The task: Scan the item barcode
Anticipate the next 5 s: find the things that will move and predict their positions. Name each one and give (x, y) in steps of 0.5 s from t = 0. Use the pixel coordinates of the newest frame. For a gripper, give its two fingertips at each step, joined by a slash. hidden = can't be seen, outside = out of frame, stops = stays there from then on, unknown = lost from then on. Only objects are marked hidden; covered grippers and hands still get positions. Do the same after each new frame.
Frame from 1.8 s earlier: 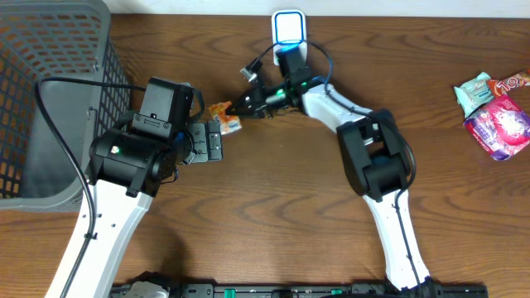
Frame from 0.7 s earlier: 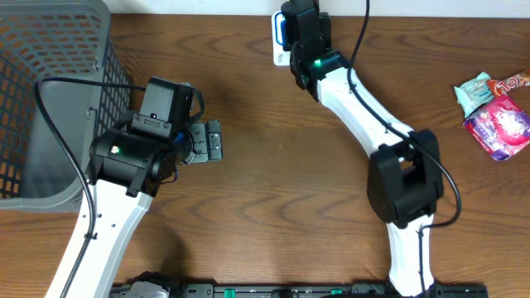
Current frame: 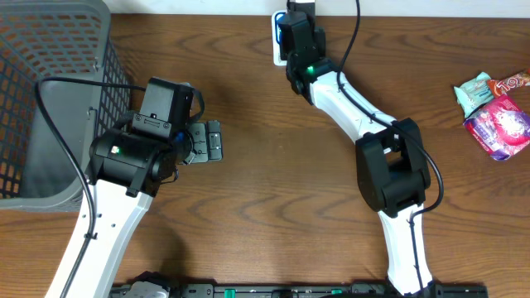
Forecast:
robot's right gripper: (307, 29)/(307, 29) (447, 52)/(449, 52) (470, 85)/(513, 98) (470, 79)/(523, 109) (394, 183)/(447, 197) (388, 218)/(439, 231) (387, 207)/(437, 219) (376, 203)/(422, 208) (367, 195)/(411, 192) (360, 185)/(403, 173) (358, 177)/(402, 164)

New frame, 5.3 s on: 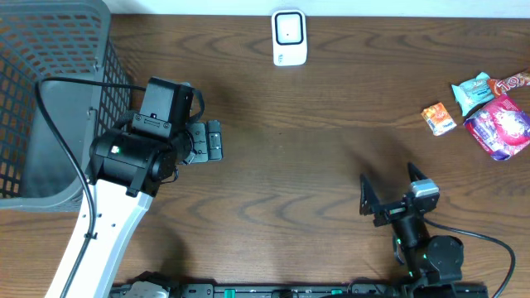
robot's left gripper: (168, 139)/(215, 137) (168, 139)/(215, 137) (168, 139)/(215, 137) (168, 139)/(215, 137) (168, 139)/(215, 137) (168, 139)/(215, 137) (167, 139)/(214, 137) (141, 165)/(188, 160) (145, 187)/(189, 185) (140, 179)/(185, 181) (142, 162)/(187, 167)
robot's right gripper: (363, 174)/(406, 164) (376, 170)/(420, 168) (380, 169)/(424, 168) stops

